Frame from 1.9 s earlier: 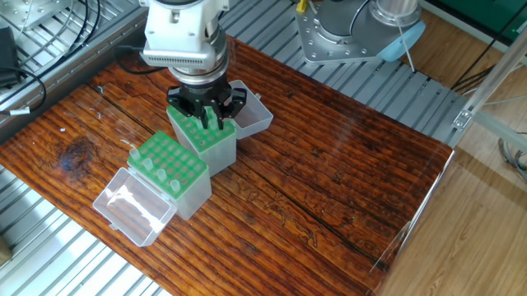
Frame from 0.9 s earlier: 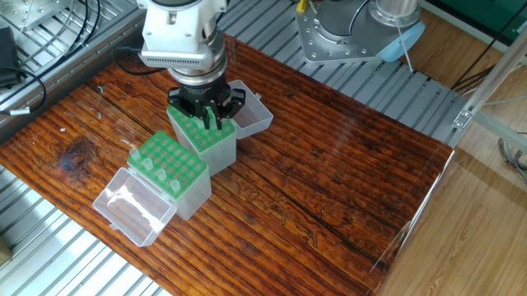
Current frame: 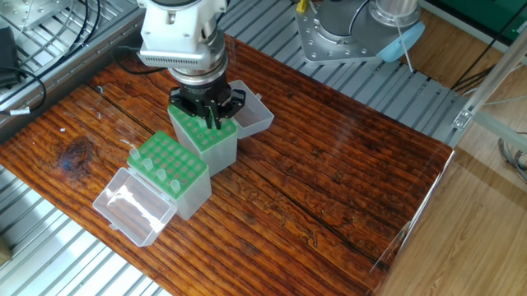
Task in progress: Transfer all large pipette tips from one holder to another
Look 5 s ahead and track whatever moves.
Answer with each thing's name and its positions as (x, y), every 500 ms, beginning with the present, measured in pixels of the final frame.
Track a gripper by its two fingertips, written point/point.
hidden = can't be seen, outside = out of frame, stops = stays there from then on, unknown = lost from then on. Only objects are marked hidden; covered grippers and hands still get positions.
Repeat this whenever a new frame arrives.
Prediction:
clear large pipette tip: (216, 140) (217, 139) (216, 136) (213, 134) (212, 131) (212, 123) (210, 114) (207, 105) (201, 98) (179, 100) (149, 105)
gripper: (221, 124)/(213, 124) (221, 121)/(214, 121) (219, 116)/(212, 116) (215, 114)/(207, 114) (214, 109)/(206, 109) (214, 99)/(206, 98) (210, 86)/(203, 85) (206, 78)/(198, 77) (199, 71)/(191, 71) (176, 72)/(168, 71) (147, 73)/(138, 72)

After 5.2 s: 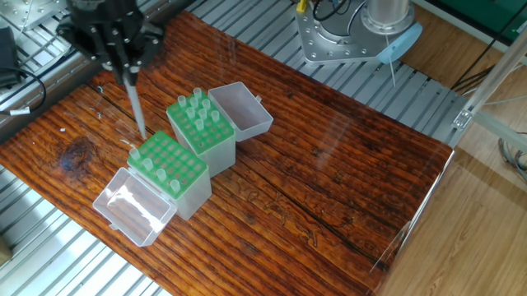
clear large pipette tip: (136, 107) (132, 116) (135, 123) (137, 129) (139, 132) (141, 130) (141, 128) (141, 129) (141, 130) (140, 131) (149, 156)
gripper: (135, 77)/(126, 77) (132, 89)/(123, 88) (134, 97)/(126, 97) (134, 104)/(126, 103) (135, 105)/(127, 105) (137, 102)/(130, 102) (138, 99)/(130, 99) (138, 101)/(130, 100) (136, 104)/(129, 103) (138, 104)/(126, 104) (142, 105)/(124, 104)

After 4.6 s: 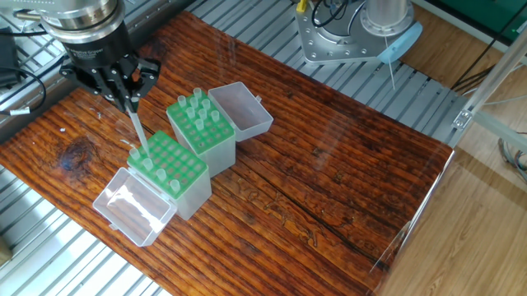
clear large pipette tip: (140, 132) (152, 162) (154, 168) stops
gripper: (139, 104)/(126, 104) (142, 105)/(124, 105) (148, 104)/(130, 104) (181, 103)/(165, 103) (196, 115)/(181, 114) (199, 127)/(183, 126) (203, 132)/(187, 130) (207, 129)/(191, 127) (209, 125)/(193, 124) (208, 125)/(196, 124) (206, 125)/(198, 125)

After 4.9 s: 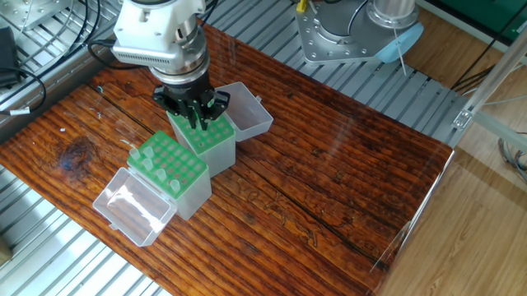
clear large pipette tip: (203, 141) (203, 140) (203, 138) (200, 134) (198, 131) (194, 125) (193, 115) (192, 104) (186, 100) (172, 109) (159, 118)
gripper: (207, 125)/(197, 124) (204, 124)/(198, 123) (204, 120)/(199, 119) (202, 114)/(196, 113) (196, 111)/(190, 110) (191, 104)/(184, 103) (191, 90)/(184, 90) (190, 79)/(183, 78) (185, 71)/(178, 70) (176, 69)/(169, 68) (157, 82)/(150, 81)

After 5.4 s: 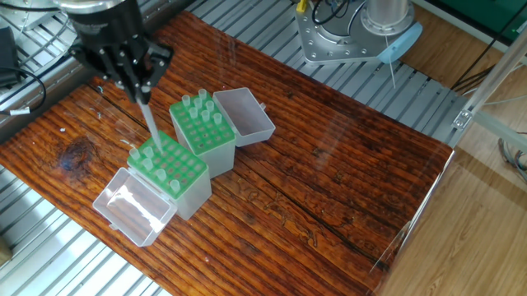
clear large pipette tip: (151, 123) (151, 130) (151, 136) (151, 139) (152, 139) (153, 141) (153, 141) (153, 142) (154, 143) (155, 144) (157, 149)
gripper: (148, 96)/(141, 95) (143, 106)/(136, 105) (145, 111)/(137, 110) (148, 112)/(141, 111) (150, 113)/(142, 112) (150, 114)/(143, 113) (150, 115)/(143, 114) (150, 116)/(143, 115) (152, 117)/(142, 115) stops

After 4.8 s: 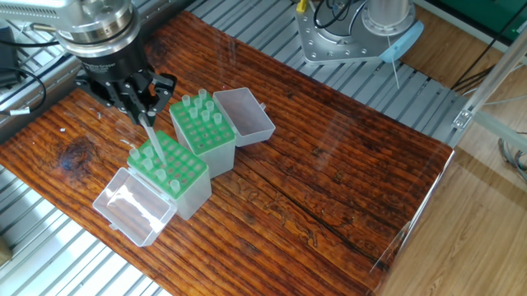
clear large pipette tip: (156, 144) (160, 157) (165, 170) (167, 178) stops
gripper: (156, 118)/(140, 116) (157, 118)/(139, 117) (164, 109)/(148, 107) (186, 106)/(170, 104) (204, 112)/(190, 109) (197, 117)/(181, 114) (194, 114)/(177, 112) (195, 115)/(179, 112) (198, 120)/(182, 116) stops

